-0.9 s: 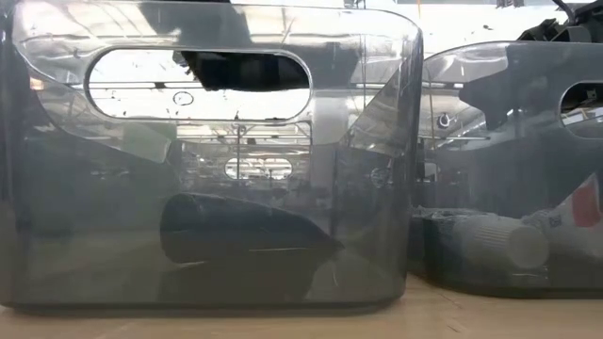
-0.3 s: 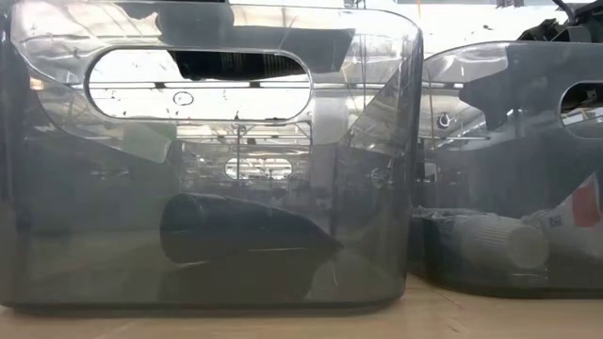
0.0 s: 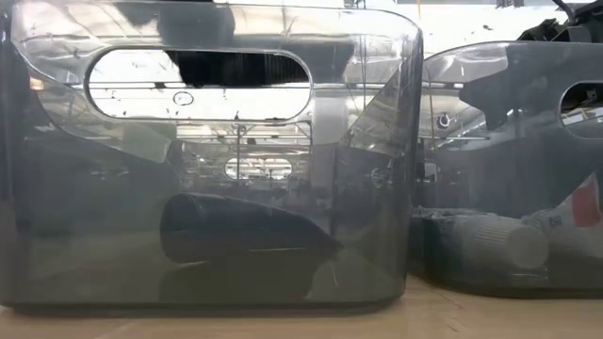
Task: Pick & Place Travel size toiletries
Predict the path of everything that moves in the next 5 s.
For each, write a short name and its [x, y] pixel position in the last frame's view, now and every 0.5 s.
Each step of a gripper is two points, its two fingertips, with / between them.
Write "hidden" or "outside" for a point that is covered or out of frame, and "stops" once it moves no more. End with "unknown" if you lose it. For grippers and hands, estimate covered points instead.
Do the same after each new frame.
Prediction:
smoky translucent plastic bin: [207, 156] [211, 156] [212, 156] [217, 157] [220, 162] [215, 163] [209, 165] stops
dark toiletry tube: [241, 229] [246, 229] [247, 229] [252, 229] [257, 217] [253, 221] [248, 225] [245, 229] stops
robot's left gripper: [241, 80]/[229, 56] [241, 173]/[233, 163] [239, 183]/[233, 171] [243, 183]/[242, 171] [251, 184]/[259, 164] [244, 173]/[240, 126] outside outside outside [157, 52]/[127, 25] [151, 63]/[131, 41]

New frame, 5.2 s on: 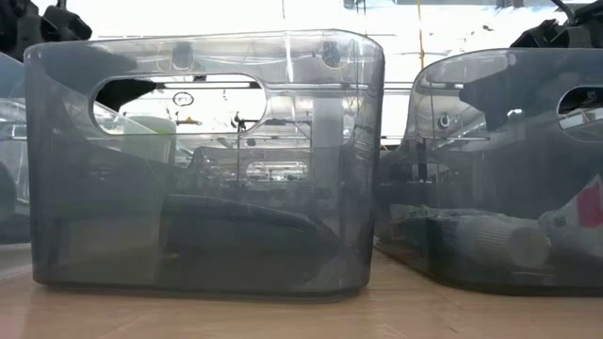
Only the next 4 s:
robot's left gripper: [159, 86]/[142, 67] [159, 96]/[144, 81] [160, 91]/[145, 76] stops

